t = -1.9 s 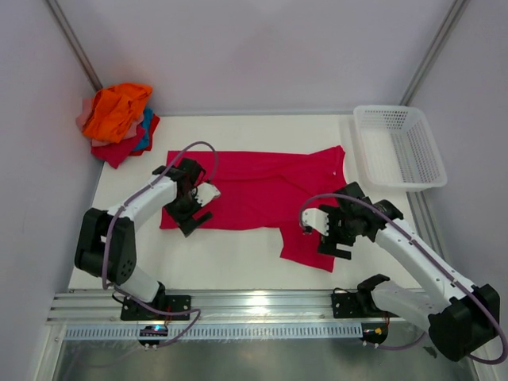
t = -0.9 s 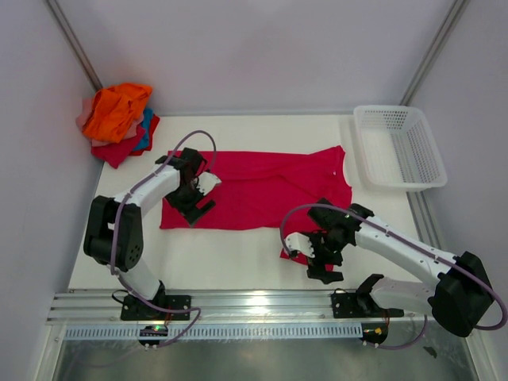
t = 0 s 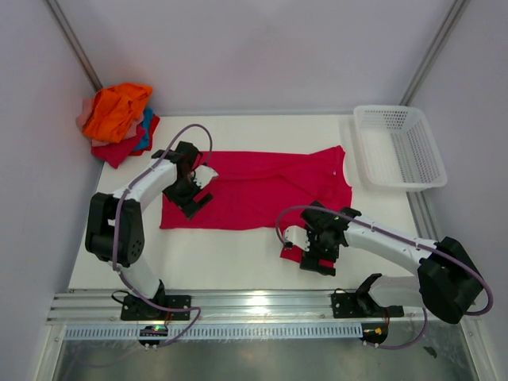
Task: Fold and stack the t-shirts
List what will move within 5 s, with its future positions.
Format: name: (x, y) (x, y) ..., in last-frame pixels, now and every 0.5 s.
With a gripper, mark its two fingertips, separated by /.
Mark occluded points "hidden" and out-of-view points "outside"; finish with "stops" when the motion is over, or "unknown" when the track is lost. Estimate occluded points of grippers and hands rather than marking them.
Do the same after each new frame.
robot's left gripper: (173, 202)/(190, 220) (173, 201)/(190, 218) (169, 210)/(178, 230) (170, 221)/(176, 240) (172, 224)/(178, 239) (175, 232)/(175, 232) (176, 230)/(176, 230) (175, 231)/(175, 231) (176, 228)/(176, 228) stops
robot's right gripper: (323, 274)/(325, 248) (325, 277)/(325, 254) (325, 278)/(325, 256) (325, 279)/(325, 256) (326, 279)/(326, 257) (326, 271)/(326, 270) (327, 273)/(326, 269) (327, 280)/(327, 262) (327, 270)/(327, 269) (328, 275)/(326, 249) (333, 279)/(331, 254)

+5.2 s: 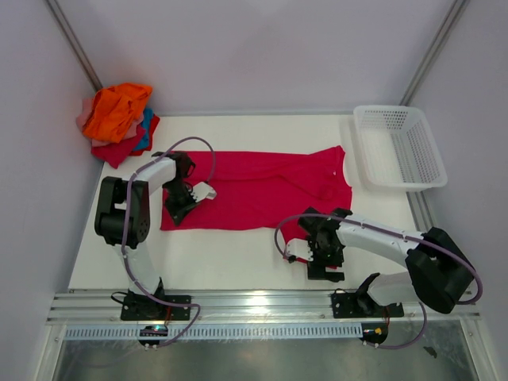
robot's left gripper: (178, 226)/(178, 226) (178, 227)/(178, 227) (178, 227)/(178, 227) (177, 204)/(177, 204) (172, 203)/(174, 206) (165, 220)/(168, 229) (164, 222)/(168, 230) (170, 225)/(173, 233) (172, 231)/(176, 238) (172, 224)/(176, 232) (173, 219)/(177, 226)
robot's right gripper: (334, 281)/(331, 256) (332, 276)/(330, 254) (331, 263)/(331, 263) (326, 226)/(326, 226) (328, 212)/(328, 212) (327, 218)/(327, 218) (326, 219)/(326, 219) stops

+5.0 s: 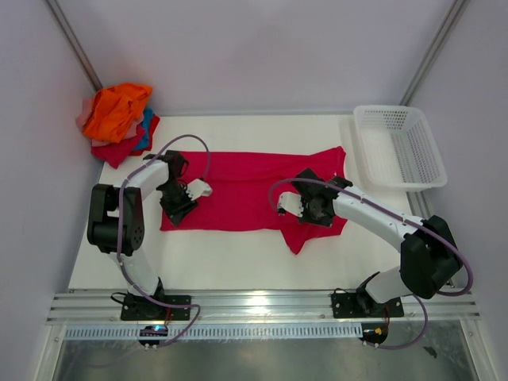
crimson t-shirt: (258, 193) (258, 193) (258, 193) (258, 192) (259, 188) (260, 182) (259, 176) (261, 170) stops
robot's left gripper: (173, 219)/(177, 226) (173, 223)/(177, 230) (174, 225)/(178, 231) (176, 228)/(179, 232) (179, 220)/(179, 220) (183, 182)/(183, 182) (178, 164)/(178, 165) (181, 151)/(182, 151) (183, 152)/(184, 152) (183, 151)/(187, 154) (182, 150)/(198, 161)
robot's right gripper: (324, 221)/(324, 221) (324, 222)/(324, 221) (323, 222)/(323, 222) (324, 222)/(324, 222) (324, 219)/(324, 219) (321, 182)/(321, 182) (340, 145)/(340, 145) (336, 138)/(336, 138) (333, 136)/(333, 136) (331, 138)/(331, 138) (328, 141)/(343, 121)

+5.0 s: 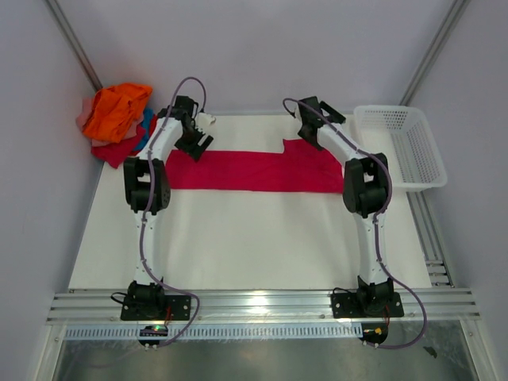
robot's left gripper: (182, 150)/(198, 161) (182, 143)/(203, 152) (184, 143)/(205, 151) (181, 150)/(202, 158) (173, 154)/(194, 164) (171, 156)/(191, 168) (172, 157)/(191, 170) (178, 165)/(194, 182) (195, 185)/(205, 205) (196, 188)/(210, 207) (194, 184)/(213, 195)
robot's right gripper: (328, 141)/(343, 121) (315, 121)/(337, 102) (306, 186)/(324, 171) (305, 180)/(323, 166) (311, 174)/(331, 161) (313, 173)/(334, 160) (314, 169)/(335, 156) (315, 166)/(334, 151) (314, 162)/(332, 147) stops

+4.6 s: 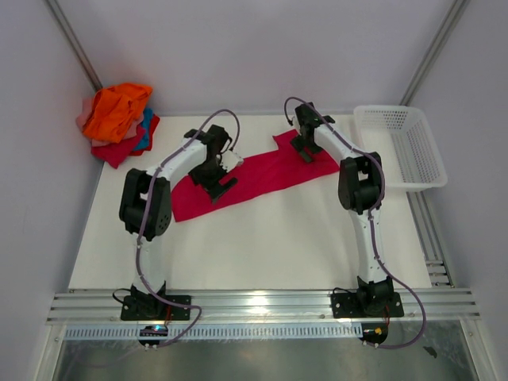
crimson t-shirt: (258, 173) (258, 173) (258, 173) (253, 176) (252, 180) (252, 180) (251, 180) (250, 179) (250, 179) (249, 180) (251, 184)
robot's left gripper: (198, 186)/(214, 203) (196, 185)/(215, 196) (194, 192)/(213, 202) (186, 204)/(204, 215) (197, 217)/(211, 232) (199, 224)/(212, 240) (199, 226)/(213, 241) (197, 200)/(213, 218) (177, 190)/(195, 206) (169, 195)/(185, 213) (174, 206)/(186, 227)
robot's right gripper: (313, 160)/(331, 144) (314, 160)/(332, 144) (317, 157)/(335, 141) (317, 154)/(334, 137) (317, 154)/(334, 137) (317, 151)/(333, 134) (315, 146)/(331, 129) (309, 146)/(324, 129) stops

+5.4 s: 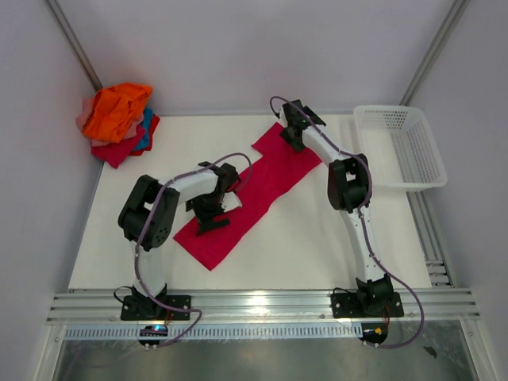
crimson t-shirt: (254, 188) (255, 189) (255, 189) (255, 189) (255, 189) (255, 189) (255, 189) (254, 189) (256, 194) (266, 200) (272, 202)
robot's left gripper: (188, 212)/(198, 235) (195, 216)/(205, 238) (205, 194)/(221, 215) (224, 170)/(243, 181) (215, 197)/(232, 209) (199, 197)/(216, 213) (199, 197)/(216, 214) (200, 213)/(216, 232) (209, 218)/(222, 240) (232, 224)/(243, 248) (255, 226)/(265, 250)
robot's right gripper: (304, 145)/(320, 128) (299, 146)/(314, 129) (306, 124)/(330, 111) (304, 177)/(325, 163) (302, 172)/(322, 159) (302, 159)/(323, 147) (304, 158)/(324, 146) (304, 155)/(324, 141) (301, 152)/(320, 138) (294, 151)/(312, 136) (287, 153)/(305, 138)

